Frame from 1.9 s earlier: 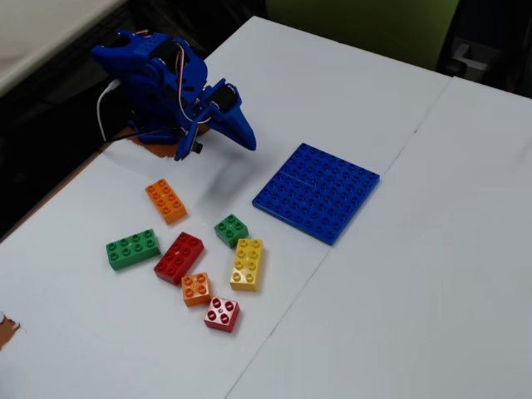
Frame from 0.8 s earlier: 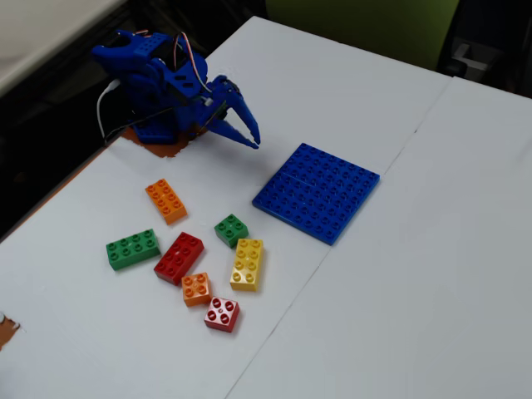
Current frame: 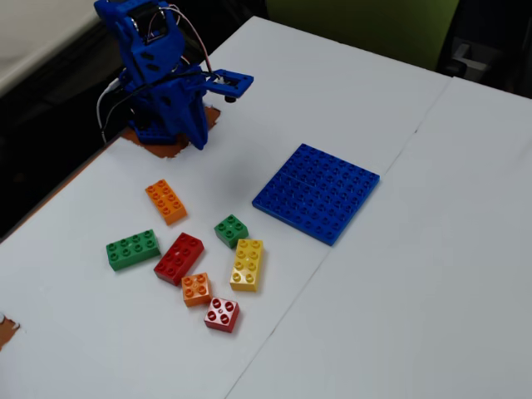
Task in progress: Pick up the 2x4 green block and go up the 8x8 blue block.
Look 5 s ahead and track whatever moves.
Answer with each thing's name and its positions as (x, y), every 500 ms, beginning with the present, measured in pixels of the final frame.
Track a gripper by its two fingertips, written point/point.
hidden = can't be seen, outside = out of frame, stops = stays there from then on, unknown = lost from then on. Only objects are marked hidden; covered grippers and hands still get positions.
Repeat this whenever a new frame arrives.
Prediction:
green 2x4 block: (133, 249) (133, 249) (133, 249) (133, 250) (134, 251) (132, 253) (141, 228) (188, 194) (244, 159) (299, 123) (314, 116)
gripper: (202, 147)/(204, 145) (160, 180)/(163, 171) (128, 225)/(142, 202) (122, 260)/(139, 237) (128, 267)/(144, 242) (132, 265)/(141, 251) (142, 241)/(148, 225) (176, 186)/(187, 173) (242, 135)/(257, 122) (294, 126)/(308, 112) (326, 142)/(340, 127)

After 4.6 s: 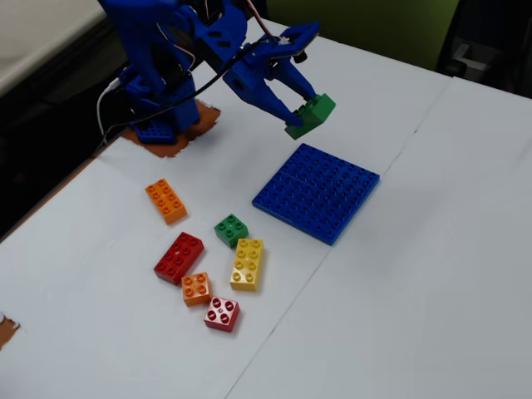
green 2x4 block: (310, 116) (316, 115) (321, 114) (316, 123) (309, 134) (311, 137) stops
gripper: (305, 130)/(319, 116) (326, 142)/(340, 127) (325, 135)/(338, 120) (299, 127)/(313, 112) (303, 149)/(318, 135) (305, 149)/(319, 136) stops

